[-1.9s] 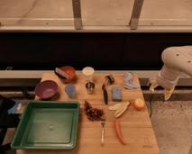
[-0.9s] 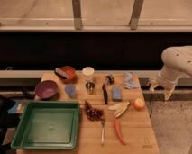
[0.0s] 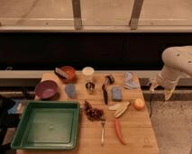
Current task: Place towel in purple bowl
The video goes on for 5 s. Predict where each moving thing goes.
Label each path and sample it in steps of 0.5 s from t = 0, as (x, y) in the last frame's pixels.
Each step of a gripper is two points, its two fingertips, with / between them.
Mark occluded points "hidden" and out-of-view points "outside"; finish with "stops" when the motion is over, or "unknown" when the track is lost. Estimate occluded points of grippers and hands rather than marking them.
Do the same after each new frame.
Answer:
robot's right gripper: (153, 88)/(171, 99) (150, 83)/(169, 92) (136, 77)/(155, 83) (133, 76)/(151, 81) (127, 77)/(144, 81) (123, 81)/(140, 84) (123, 78)/(139, 80) (123, 78)/(139, 80) (124, 79)/(139, 83) (124, 79)/(138, 82) (122, 78)/(136, 81)

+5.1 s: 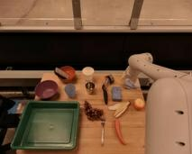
light blue towel: (131, 81) (131, 81) (131, 81) (132, 82) (131, 81) (127, 73) (112, 67) (92, 66) (91, 66) (88, 68) (70, 73)
robot's right gripper: (122, 78)/(136, 81) (122, 81)/(136, 82) (125, 83)/(134, 84) (130, 84)/(131, 84) (131, 82)/(132, 82) (128, 74)/(129, 74) (114, 68)/(115, 69) (94, 67)/(95, 67) (92, 67)/(93, 67) (91, 68)/(92, 68) (75, 73)/(76, 73)

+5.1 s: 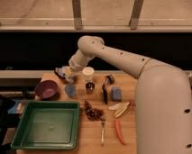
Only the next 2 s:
light blue towel: (66, 75) (47, 81) (41, 87) (41, 85) (42, 85)
robot's right gripper: (70, 75)/(71, 74) (51, 80)/(52, 80) (43, 86)/(45, 86) (40, 86)/(49, 81) (39, 85)/(50, 79)

